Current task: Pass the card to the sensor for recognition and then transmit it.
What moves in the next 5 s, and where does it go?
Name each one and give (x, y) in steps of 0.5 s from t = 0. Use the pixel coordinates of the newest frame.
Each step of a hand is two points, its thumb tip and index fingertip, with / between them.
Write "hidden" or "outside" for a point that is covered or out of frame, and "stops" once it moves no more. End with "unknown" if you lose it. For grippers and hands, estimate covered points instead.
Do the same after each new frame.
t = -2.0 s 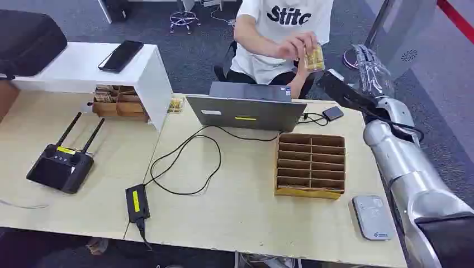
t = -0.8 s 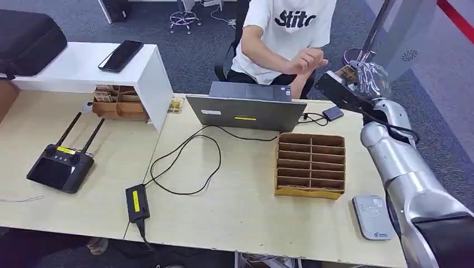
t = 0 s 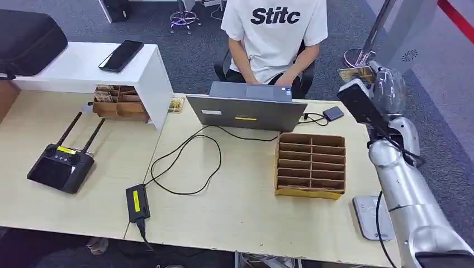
yellow printed card: (357, 76) (386, 134) (402, 170) (400, 186) (397, 197) (395, 200) (392, 202) (391, 200) (397, 187) (383, 147) (350, 78)
five-fingered robot hand: (355, 78)/(368, 65) (383, 136)/(393, 124) (398, 170)/(409, 161) (398, 188)/(407, 180) (396, 198)/(404, 191) (393, 202)/(402, 194) (391, 203)/(399, 196) (390, 202)/(399, 194) (395, 189)/(404, 181) (379, 148)/(390, 138) (351, 79)/(361, 66)
human hand on the left: (258, 85)/(256, 90) (259, 85)/(257, 90) (260, 85)/(258, 90) (260, 85)/(258, 90) (260, 85)/(258, 90) (260, 85)/(258, 90) (260, 85)/(258, 90) (260, 85)/(258, 90) (260, 85)/(258, 90) (260, 85)/(258, 90) (281, 67)/(288, 65)

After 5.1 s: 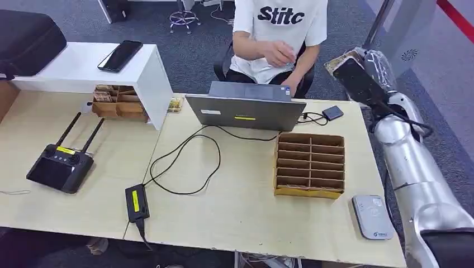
yellow printed card: (343, 64) (328, 62) (310, 55) (176, 102) stops
five-fingered robot hand: (346, 65)/(355, 51) (335, 63)/(344, 48) (316, 63)/(325, 51) (311, 62)/(327, 22) (324, 111)/(350, 67) (337, 160)/(374, 112) (339, 179)/(374, 133) (338, 191)/(368, 147) (337, 203)/(363, 161) (333, 205)/(354, 164) (328, 206)/(344, 165)
human hand on the left: (286, 63)/(295, 59) (321, 70)/(328, 68) (295, 63)/(301, 58) (183, 95)/(178, 99) (183, 99)/(176, 103) (183, 103)/(175, 107) (183, 101)/(176, 104) (184, 98)/(177, 100) (184, 95)/(178, 96) stops

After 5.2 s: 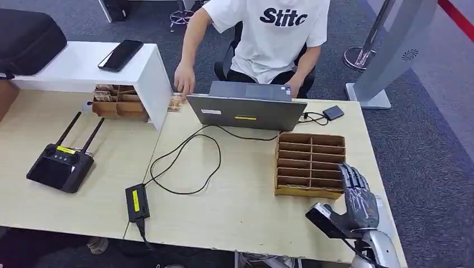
yellow printed card: hidden hidden hidden (331, 190) (332, 182) (347, 173) (366, 168) (375, 166) (328, 143) (266, 113) (204, 84)
five-fingered robot hand: (326, 206)/(341, 165) (326, 205)/(341, 166) (328, 199)/(336, 171) (330, 191)/(329, 180) (331, 179)/(328, 174) (346, 169)/(345, 164) (368, 164)/(369, 157) (378, 162)/(376, 154) (366, 141)/(366, 122) (348, 115)/(352, 82) (329, 88)/(338, 42)
human hand on the left: (185, 96)/(180, 95) (200, 84)/(195, 86) (217, 77)/(214, 80) (228, 78)/(224, 82) (237, 75)/(238, 78) (270, 78)/(277, 79) (310, 87)/(321, 86) (326, 100)/(335, 103) (293, 95)/(298, 98) (248, 85)/(249, 89) (204, 76)/(199, 79)

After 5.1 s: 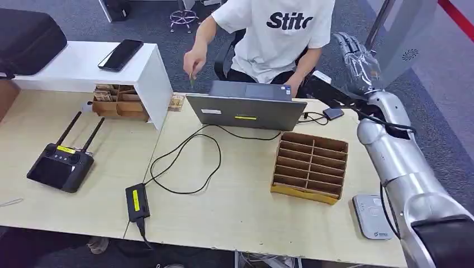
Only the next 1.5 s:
yellow printed card: (192, 78) (179, 97) (178, 100) (174, 104)
five-fingered robot hand: (326, 83)/(335, 34) (318, 102)/(335, 47) (339, 135)/(372, 83) (361, 156)/(413, 111)
human hand on the left: (195, 74)/(190, 77) (183, 94)/(177, 100) (185, 97)/(179, 103) (183, 102)/(174, 109)

